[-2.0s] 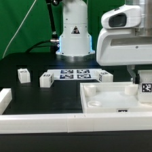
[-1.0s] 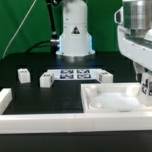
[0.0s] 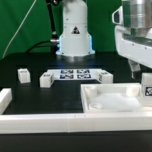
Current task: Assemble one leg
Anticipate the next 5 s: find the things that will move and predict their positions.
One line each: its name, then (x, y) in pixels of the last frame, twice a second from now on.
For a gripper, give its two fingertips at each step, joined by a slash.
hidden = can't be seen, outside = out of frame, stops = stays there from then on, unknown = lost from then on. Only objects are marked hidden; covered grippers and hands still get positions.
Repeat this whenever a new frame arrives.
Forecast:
gripper: (139, 79)/outside (136, 81)/outside (131, 84)/outside (140, 84)/outside (141, 84)/outside (145, 84)/outside (148, 83)/(148, 88) (148, 84)/(148, 88) (142, 81)/outside (137, 81)/outside (135, 83)/outside

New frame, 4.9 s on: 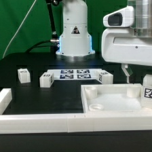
gripper: (135, 83)/outside (135, 85)/outside (143, 85)/outside (144, 84)/outside (146, 84)/(151, 88) (148, 83)/(148, 88) (150, 83)/(149, 87) (150, 81)/outside (141, 82)/outside (133, 83)/outside (133, 84)/outside

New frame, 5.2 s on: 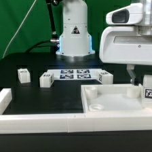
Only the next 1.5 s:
white table leg with tags: (149, 93) (147, 93) (146, 93) (147, 93)
gripper: (139, 84)/outside (141, 85)/outside (141, 84)/outside (145, 83)/(148, 87)

